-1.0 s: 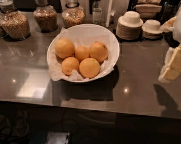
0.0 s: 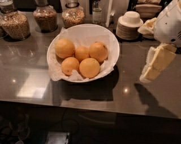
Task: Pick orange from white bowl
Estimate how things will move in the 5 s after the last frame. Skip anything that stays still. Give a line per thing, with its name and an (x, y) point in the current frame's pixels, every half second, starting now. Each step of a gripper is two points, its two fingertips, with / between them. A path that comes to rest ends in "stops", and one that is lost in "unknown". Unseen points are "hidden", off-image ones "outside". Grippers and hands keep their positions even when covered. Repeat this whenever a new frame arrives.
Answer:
robot gripper: (144, 80)/(139, 30) (111, 67)/(109, 16) (78, 53)/(80, 1) (65, 61)/(67, 14) (53, 69)/(55, 26) (46, 72)/(48, 32) (51, 64)/(52, 27) (55, 60)/(56, 24) (57, 61)/(59, 27) (60, 65)/(64, 32) (60, 64)/(64, 36)

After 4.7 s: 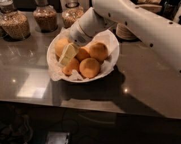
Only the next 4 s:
large orange: (64, 48) (64, 49) (63, 50) (63, 50) (63, 50) (60, 46) (59, 42) (60, 36) (61, 31)
robot gripper: (61, 66)/(65, 34) (60, 63)/(64, 37) (59, 60)/(63, 40) (59, 58)/(63, 42) (59, 58)/(62, 42) (56, 56)/(60, 37) (55, 54)/(59, 30) (55, 53)/(58, 22) (55, 52)/(58, 14)

